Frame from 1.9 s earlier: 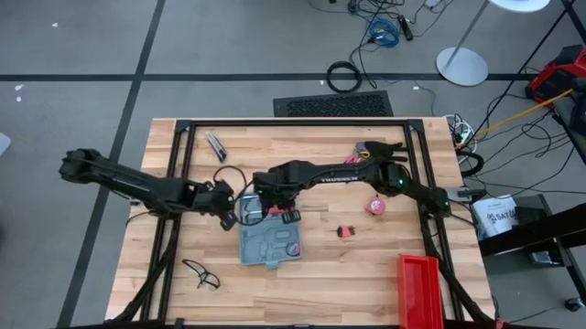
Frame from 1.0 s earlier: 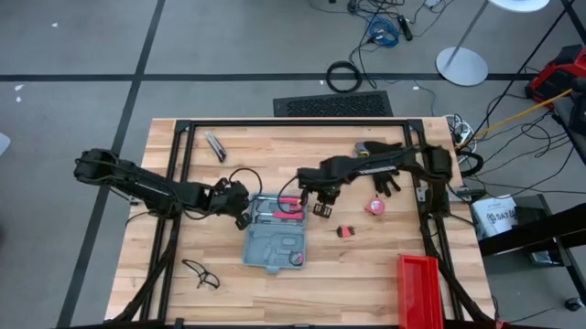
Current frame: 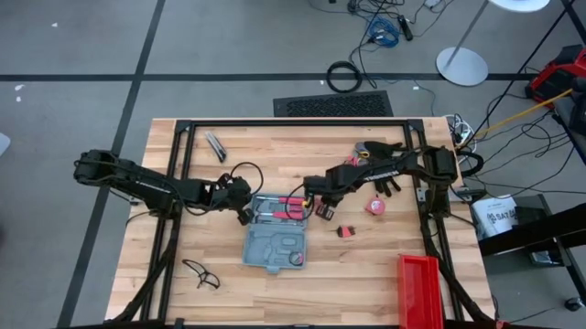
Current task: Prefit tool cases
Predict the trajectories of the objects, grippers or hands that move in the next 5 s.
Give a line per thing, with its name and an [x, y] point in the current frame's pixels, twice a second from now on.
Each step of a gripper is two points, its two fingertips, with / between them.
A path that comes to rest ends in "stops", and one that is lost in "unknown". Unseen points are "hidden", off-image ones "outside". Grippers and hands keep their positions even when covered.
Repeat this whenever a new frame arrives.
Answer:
robot's left gripper: [252, 197]/[252, 197] [252, 197]/[252, 198] [251, 197]/[251, 198] [251, 197]/[251, 197] [251, 197]/[251, 197] [251, 197]/[251, 197] [250, 197]/[250, 197] [249, 195]/[250, 195] [250, 195]/[250, 195] [266, 191]/[266, 191] [296, 177]/[296, 177]
robot's right gripper: [329, 197]/[330, 195] [322, 214]/[323, 214] [313, 199]/[313, 199] [308, 204]/[308, 204] [317, 198]/[317, 198] [335, 186]/[335, 186] [333, 203]/[333, 203] [324, 218]/[324, 218] [320, 213]/[320, 213] [324, 212]/[324, 212] [327, 208]/[327, 208]

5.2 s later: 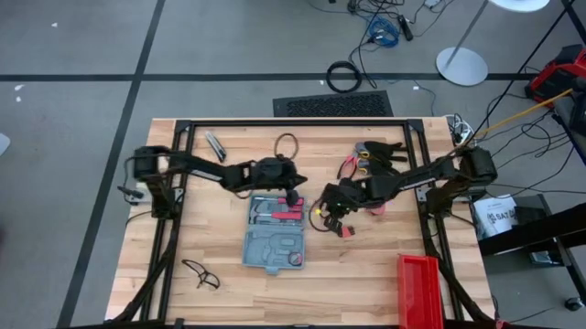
robot's left gripper: [307, 180]/[307, 180] [318, 192]/[318, 192] [318, 195]/[318, 195] [318, 198]/[318, 198] [318, 199]/[318, 199] [318, 201]/[318, 201] [318, 202]/[318, 202] [317, 203]/[317, 203] [317, 203]/[317, 203] [321, 200]/[321, 200] [312, 177]/[312, 178]
robot's right gripper: [326, 208]/[326, 208] [324, 210]/[324, 210] [322, 202]/[322, 202] [320, 201]/[320, 201] [321, 212]/[321, 212] [317, 205]/[317, 205] [317, 203]/[317, 203] [315, 215]/[315, 215] [314, 207]/[314, 207] [313, 215]/[313, 215] [323, 205]/[324, 203]

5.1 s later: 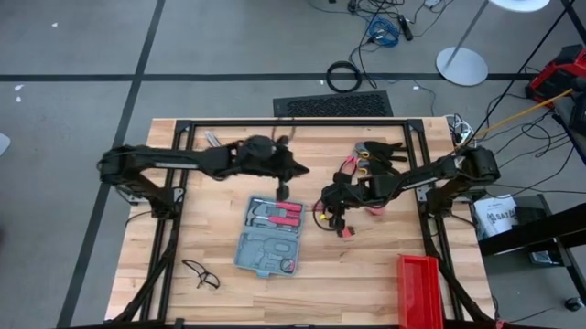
robot's left gripper: [308, 172]/[308, 173] [285, 171]/[285, 172] [281, 173]/[281, 174] [265, 170]/[265, 171] [247, 179]/[247, 180] [242, 182]/[242, 183] [243, 181]/[244, 182] [243, 181]/[244, 182] [244, 183]/[244, 184] [244, 186]/[244, 187] [244, 203]/[244, 204]
robot's right gripper: [322, 206]/[323, 202] [318, 210]/[319, 201] [317, 212]/[318, 208] [302, 199]/[303, 195] [273, 208]/[274, 204] [272, 214]/[273, 210] [269, 214]/[271, 210] [269, 219]/[271, 215] [266, 221]/[272, 212] [273, 214]/[275, 208] [280, 215]/[280, 215]

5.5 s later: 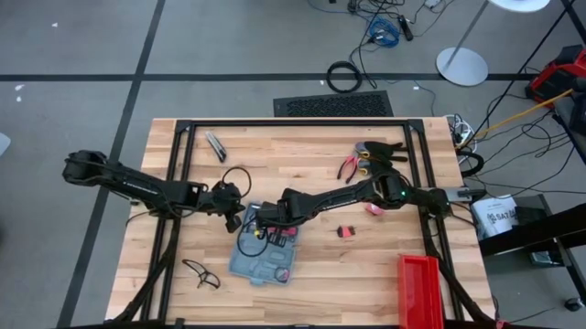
grey-blue open tool case: [266, 242] [266, 242] [266, 242] [266, 242] [266, 242] [266, 242] [264, 243] [264, 243] [257, 243] [247, 242] [247, 243]
robot's left gripper: [245, 210]/[245, 210] [248, 210]/[248, 211] [252, 214]/[253, 215] [256, 218]/[256, 218] [255, 218]/[255, 219] [255, 218]/[255, 219] [255, 218]/[255, 219] [255, 218]/[255, 219] [255, 217]/[255, 218] [257, 211]/[258, 212] [242, 233]/[242, 234]

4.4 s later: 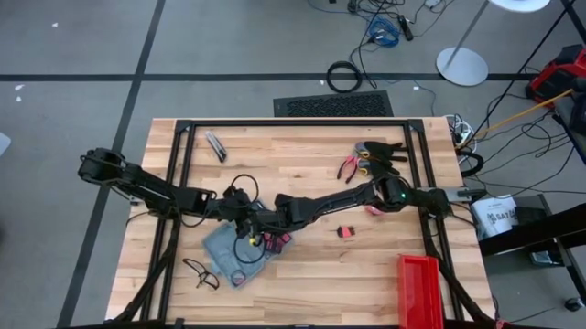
robot's left gripper: [256, 212]/[256, 213] [243, 229]/[243, 229] [237, 235]/[237, 235] [237, 242]/[238, 242] [241, 239]/[241, 239] stops
robot's right gripper: [271, 225]/[271, 225] [275, 223]/[275, 223] [274, 223]/[274, 223] [275, 221]/[275, 221] [272, 223]/[272, 223] [268, 229]/[268, 229] [266, 221]/[266, 221] [270, 218]/[270, 218] [261, 222]/[261, 222] [263, 218]/[263, 218] [266, 208]/[266, 208]

